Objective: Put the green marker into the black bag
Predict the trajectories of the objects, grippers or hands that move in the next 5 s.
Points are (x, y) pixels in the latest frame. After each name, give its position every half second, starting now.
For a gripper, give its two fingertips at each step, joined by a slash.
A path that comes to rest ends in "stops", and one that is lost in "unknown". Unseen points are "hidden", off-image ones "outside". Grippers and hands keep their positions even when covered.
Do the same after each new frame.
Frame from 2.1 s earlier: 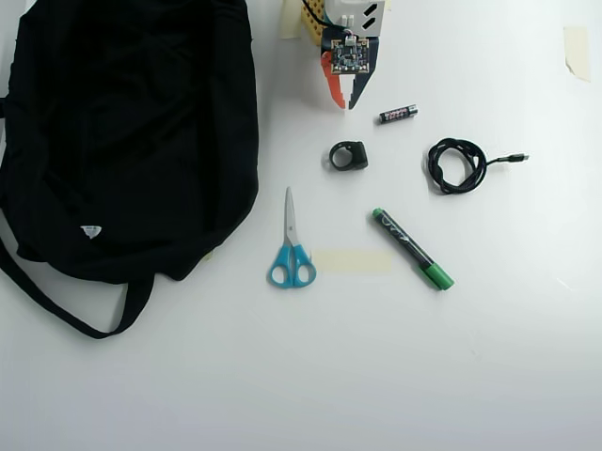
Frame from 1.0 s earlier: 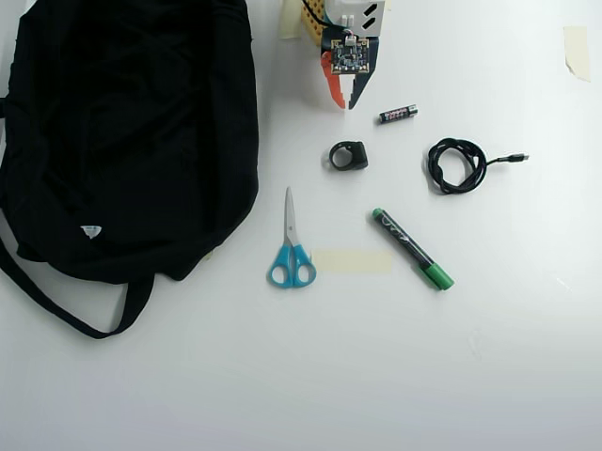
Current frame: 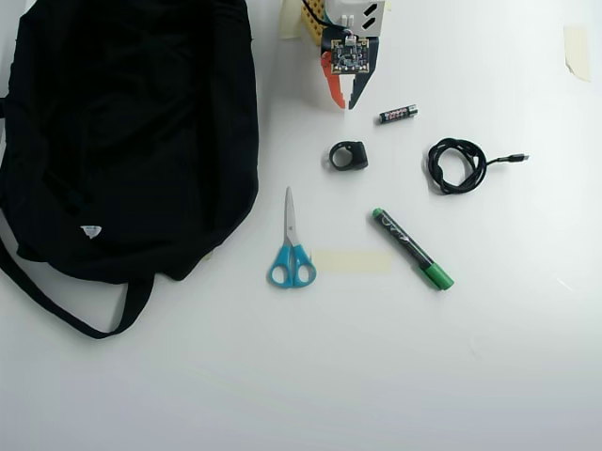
gripper: (350, 109)/(350, 110) (351, 109)/(351, 109) (360, 118)/(360, 118) (376, 167)/(376, 167) (383, 215)/(383, 215) (393, 249)/(392, 249) (388, 260)/(387, 260) (390, 210)/(390, 210) (381, 175)/(381, 175) (391, 170)/(391, 170) (403, 168)/(403, 168)

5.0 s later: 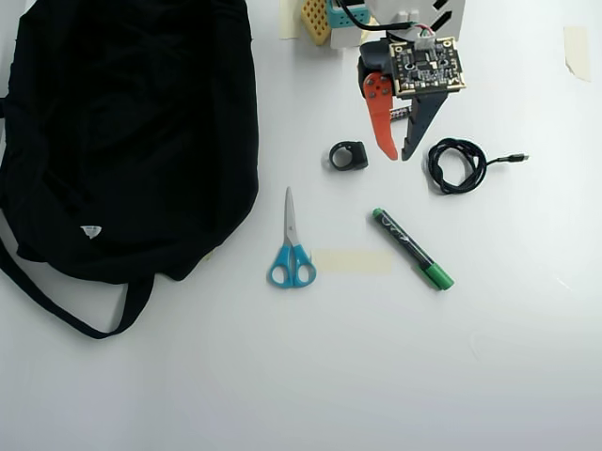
gripper: (403, 168)/(403, 168) (410, 164)/(410, 164) (439, 169)/(439, 169) (468, 228)/(468, 228) (472, 231)/(472, 231) (450, 226)/(450, 227) (427, 235)/(427, 235) (413, 241)/(413, 241) (410, 243)/(410, 243) (405, 245)/(397, 267) (420, 240)/(411, 262)

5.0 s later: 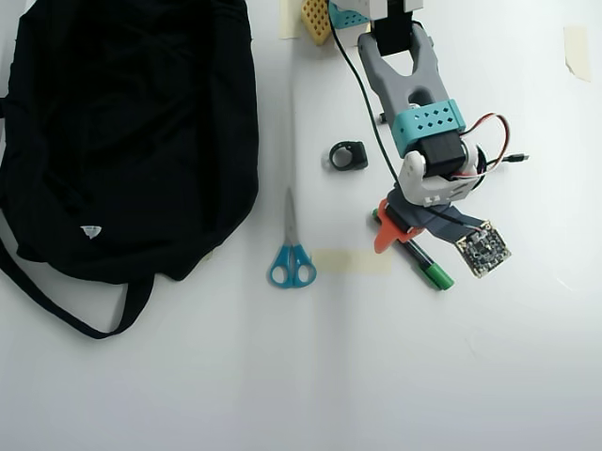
green marker: (413, 249) (413, 249) (413, 249) (413, 249) (413, 249) (414, 248) (417, 246) (418, 245) (417, 240) (426, 236) (443, 232)
gripper: (420, 240)/(411, 262) (428, 229)/(414, 267) (437, 226)/(425, 264) (425, 225)/(413, 262) (423, 230)/(411, 267) (421, 236)/(414, 259) (418, 238)/(415, 246) (418, 238)/(416, 244) (419, 234)/(417, 240) (426, 229)/(424, 235) (439, 226)/(437, 232)

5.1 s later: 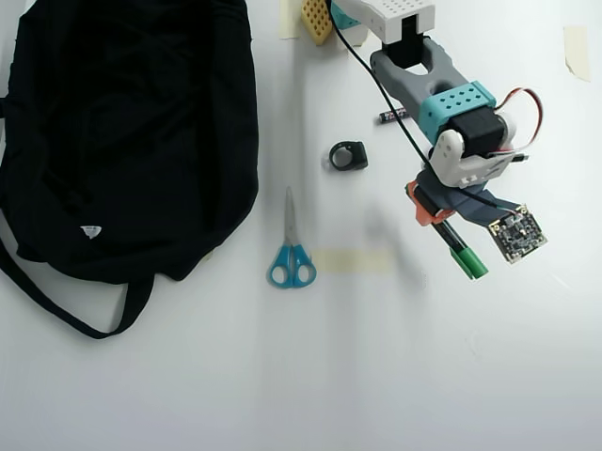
green marker: (446, 231) (428, 216) (410, 200) (382, 181) (315, 160) (220, 125) (132, 66) (143, 84) (154, 101) stops
gripper: (446, 224)/(444, 230) (465, 217)/(463, 223) (436, 206)/(433, 212) (387, 177)/(383, 182) (322, 166)/(316, 169) (201, 132)/(193, 131) (136, 76)/(129, 71) (173, 103)/(126, 85) (351, 127)/(351, 127) (351, 106)/(351, 106) (353, 110)/(353, 110)

